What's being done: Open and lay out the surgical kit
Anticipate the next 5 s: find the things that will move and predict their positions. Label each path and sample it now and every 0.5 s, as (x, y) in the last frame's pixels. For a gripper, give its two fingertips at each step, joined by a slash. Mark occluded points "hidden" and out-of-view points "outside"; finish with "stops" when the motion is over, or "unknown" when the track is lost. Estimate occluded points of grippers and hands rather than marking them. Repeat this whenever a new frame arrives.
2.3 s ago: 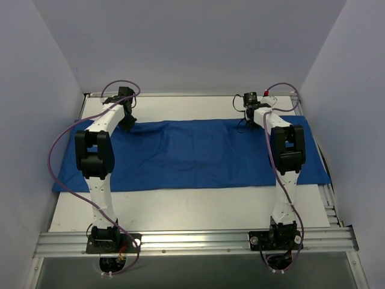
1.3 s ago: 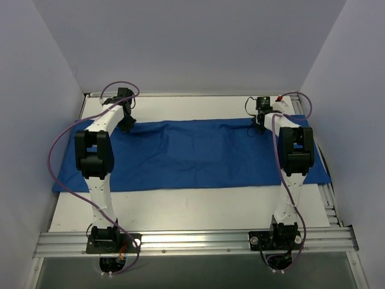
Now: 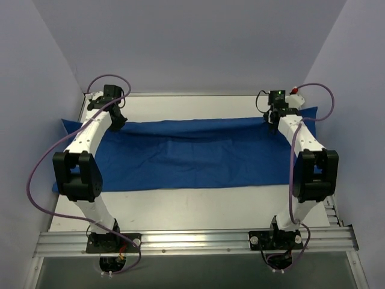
blue surgical drape: (191, 153) (191, 155) (194, 160) (193, 170) (193, 179) (192, 179) (192, 179) (192, 179) (192, 174) (191, 160) (192, 148)
steel instrument tray: hidden (196, 144) (196, 144) (196, 144) (196, 144) (196, 144) (196, 144) (195, 144) (195, 140) (195, 128) (196, 118)
flat white packet: hidden (187, 153) (187, 153) (187, 153) (187, 153) (187, 153) (187, 153) (187, 153) (186, 147) (187, 134) (188, 124)
robot's left gripper: (117, 129)/(118, 129) (105, 160)/(106, 160) (94, 184)/(95, 183) (81, 199)/(90, 183) (104, 181)/(122, 166) (119, 156)/(137, 149) (122, 158)/(138, 152) (131, 153)/(133, 153) (132, 149)/(132, 149) (134, 132)/(134, 132) (136, 123)/(136, 123)
robot's right gripper: (272, 121)/(272, 121) (286, 142)/(286, 142) (308, 185)/(309, 185) (312, 193)/(318, 201) (267, 164)/(279, 173) (248, 155)/(260, 160) (248, 153)/(259, 156) (253, 152)/(255, 153) (252, 148)/(252, 148) (251, 136)/(251, 136) (251, 126)/(251, 126)

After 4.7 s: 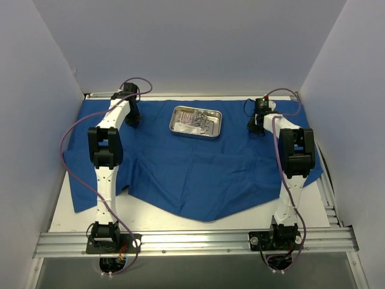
blue surgical drape: (191, 153) (192, 146) (192, 144) (192, 142) (192, 141) (192, 141) (192, 141) (193, 141) (193, 141) (193, 141) (195, 143)
steel instrument tray: (196, 122) (196, 116) (196, 114) stops
flat white packet: (187, 128) (188, 122) (189, 120) (189, 118) stops
robot's left gripper: (136, 126)/(136, 126) (137, 121)/(137, 121) (138, 118)/(138, 118) (138, 116)/(138, 116) (135, 114)/(138, 113) (120, 108)/(135, 100) (110, 142)/(127, 131) (109, 147)/(126, 136) (108, 147)/(126, 137) (109, 148)/(126, 138) (103, 151)/(122, 141)
robot's right gripper: (251, 131)/(251, 131) (250, 124)/(250, 124) (251, 121)/(251, 121) (251, 119)/(251, 119) (252, 117)/(253, 118) (260, 121)/(268, 125) (253, 139)/(263, 143) (259, 146)/(264, 148) (264, 145)/(267, 147) (267, 148)/(267, 148) (309, 171)/(309, 171)

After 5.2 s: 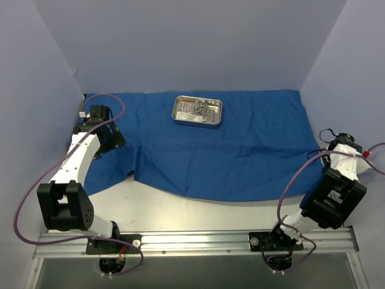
blue surgical drape: (197, 145) (199, 149) (199, 149) (199, 149) (198, 150) (198, 151) (198, 151) (198, 151) (197, 153) (196, 155) (194, 157)
robot's left gripper: (102, 156)/(120, 146) (100, 160)/(118, 149) (90, 173)/(104, 158) (92, 164)/(104, 152) (76, 187)/(87, 174) (71, 189)/(83, 174) (93, 160)/(111, 150) (99, 163)/(115, 156) (91, 173)/(107, 166) (82, 192)/(98, 184) (99, 172)/(116, 162)
robot's right gripper: (329, 189)/(329, 189) (325, 182)/(331, 192) (243, 152)/(256, 156) (214, 165)/(227, 163) (211, 174)/(223, 170) (215, 193)/(227, 188) (202, 166)/(214, 162) (198, 167)/(209, 163) (200, 182)/(211, 178) (208, 195)/(219, 190) (201, 182)/(212, 177)

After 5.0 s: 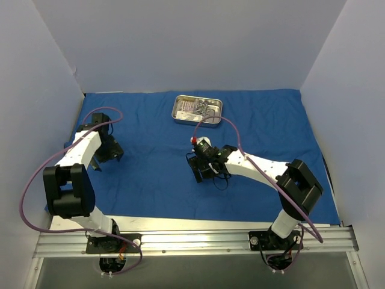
robot's left gripper: (101, 170)/(119, 160) (121, 166)/(138, 158) (124, 174)/(139, 165) (124, 185)/(138, 175) (120, 190)/(135, 180) (116, 164)/(134, 153) (117, 162)/(135, 152) (109, 173)/(125, 162) (105, 172)/(120, 160) (99, 182)/(114, 169) (94, 187)/(107, 172)
robot's right gripper: (199, 180)/(211, 175) (192, 173)/(204, 169) (199, 181)/(210, 177) (202, 188)/(214, 184) (205, 195)/(217, 191) (247, 156)/(260, 160) (284, 169)/(293, 180) (302, 183)/(307, 195) (288, 165)/(296, 176) (262, 161)/(272, 168) (276, 164)/(285, 173)

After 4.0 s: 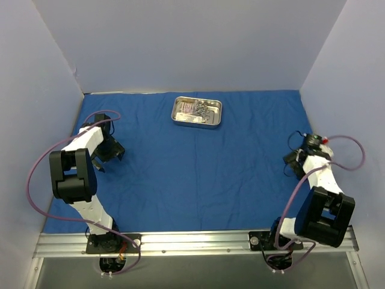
steel instrument tray: (197, 112) (197, 112) (197, 112) (197, 112) (197, 112) (197, 112) (214, 115) (234, 121) (240, 129) (245, 138) (247, 142)
flat white packet: (189, 117) (189, 117) (189, 117) (189, 117) (189, 117) (189, 117) (205, 119) (224, 122) (229, 129) (233, 136) (234, 139)
robot's left gripper: (105, 172)/(120, 160) (99, 182)/(114, 169) (94, 187)/(107, 172) (91, 177)/(106, 162) (101, 166)/(117, 154) (102, 169)/(119, 158) (103, 172)/(120, 161) (101, 174)/(116, 162) stops
robot's right gripper: (288, 165)/(296, 176) (262, 161)/(272, 168) (276, 164)/(285, 173) (252, 129)/(262, 134) (217, 115)/(225, 118) (219, 118)/(222, 119) (225, 119)/(225, 119) (255, 133)/(255, 133) (268, 158)/(268, 158) (261, 166)/(261, 166) (247, 163)/(248, 166)

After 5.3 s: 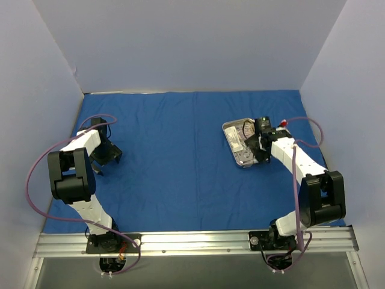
steel instrument tray: (246, 142) (246, 142) (246, 142) (251, 139) (260, 138) (265, 139) stops
flat white packet: (233, 138) (233, 138) (234, 138) (240, 134) (249, 132) (253, 133) stops
robot's left gripper: (103, 175)/(118, 163) (103, 172)/(119, 160) (105, 169)/(122, 158) stops
robot's right gripper: (249, 148)/(254, 156) (260, 145)/(265, 147) (258, 137)/(263, 138) (263, 138)/(264, 138) (278, 135)/(279, 135) (279, 135)/(283, 134) (264, 126)/(270, 126) (252, 131)/(257, 131) (254, 133)/(261, 133) (253, 133)/(256, 133) (257, 131)/(257, 131)

